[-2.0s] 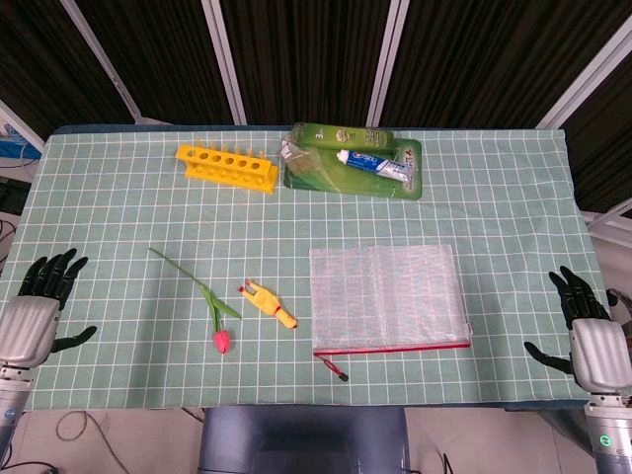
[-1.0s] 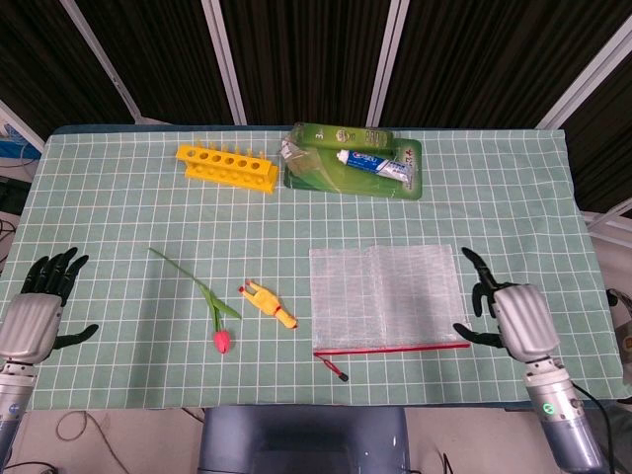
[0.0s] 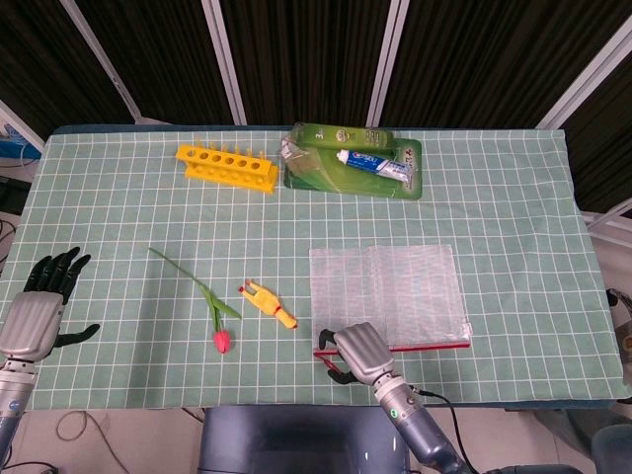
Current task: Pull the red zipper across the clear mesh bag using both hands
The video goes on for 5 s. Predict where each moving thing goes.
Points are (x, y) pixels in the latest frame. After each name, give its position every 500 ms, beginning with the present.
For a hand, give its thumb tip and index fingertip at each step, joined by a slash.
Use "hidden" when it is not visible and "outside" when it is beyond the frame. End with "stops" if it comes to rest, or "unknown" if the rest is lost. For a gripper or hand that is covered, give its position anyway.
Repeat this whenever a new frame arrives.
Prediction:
left hand: (98, 327)/(89, 257) (99, 327)/(90, 257) (99, 327)/(90, 257) (99, 327)/(90, 257) (99, 328)/(90, 258) (99, 328)/(90, 258) (99, 328)/(90, 258) (99, 328)/(90, 258) (99, 328)/(90, 258) (99, 327)/(90, 257) (114, 316)/(108, 246)
right hand: (330, 372)/(322, 347) (331, 380)/(326, 354) (331, 379)/(330, 356) (331, 379)/(331, 357) (336, 374)/(338, 357) (338, 371)/(340, 359) (340, 369)/(341, 362) (341, 368)/(342, 362) (340, 366)/(341, 360) (336, 347)/(336, 340) (329, 309)/(328, 301)

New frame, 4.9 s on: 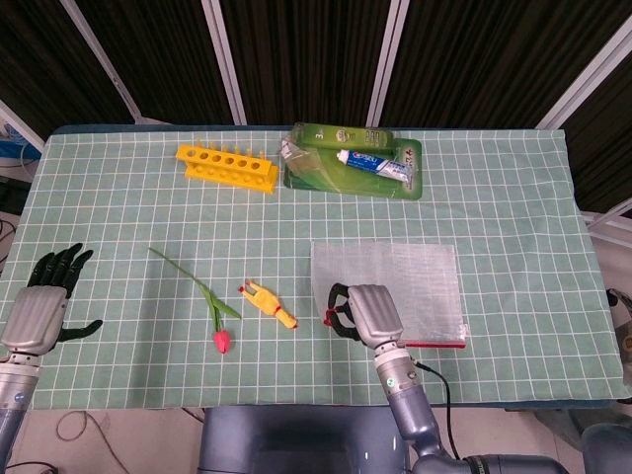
clear mesh bag with red zipper: (388, 292) (375, 286) (370, 284) (372, 285) (374, 286) (376, 288) (376, 288) (376, 288) (376, 287) (376, 287) (371, 279)
left hand: (101, 322)/(92, 252) (166, 290)/(174, 224) (237, 275)/(257, 225) (285, 280)/(300, 251) (303, 279)/(313, 263) (308, 280)/(315, 268) (317, 283)/(322, 274) (319, 280)/(322, 274) (318, 277)/(321, 272) (321, 273)/(323, 267) (323, 265)/(325, 259)
right hand: (332, 315)/(331, 307) (316, 284)/(316, 277) (313, 274)/(313, 267) (321, 274)/(321, 267) (329, 272)/(329, 265) (334, 272)/(334, 265) (336, 272)/(336, 265) (338, 271)/(339, 265) (342, 273)/(342, 266) (355, 276)/(355, 270) (363, 280)/(363, 274)

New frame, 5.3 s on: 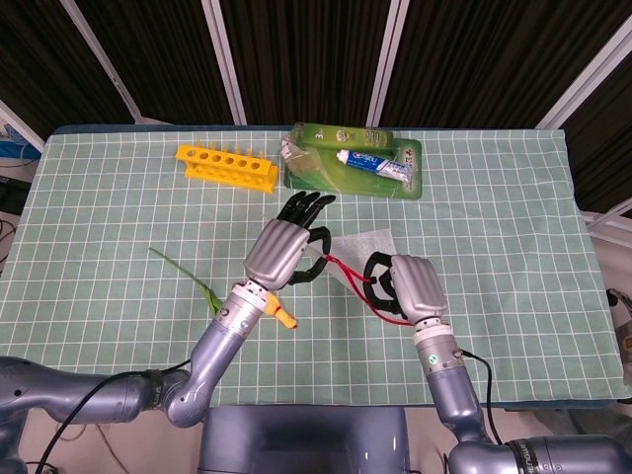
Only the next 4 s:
clear mesh bag with red zipper: (367, 273) (365, 259) (359, 241) (353, 235) (350, 236) (351, 281) stops
left hand: (324, 260)/(326, 254) (319, 239)/(320, 232) (284, 222)/(285, 214) (256, 221)/(257, 207) (240, 226)/(240, 201) (224, 243)/(225, 179) (157, 286)/(154, 216) (83, 326)/(75, 256) (78, 329)/(66, 260)
right hand: (366, 282)/(366, 276) (385, 276)/(386, 269) (430, 261)/(431, 254) (464, 252)/(465, 245) (483, 247)/(485, 241) (471, 270)/(506, 198) (506, 301)/(535, 226) (571, 345)/(602, 272) (578, 350)/(615, 278)

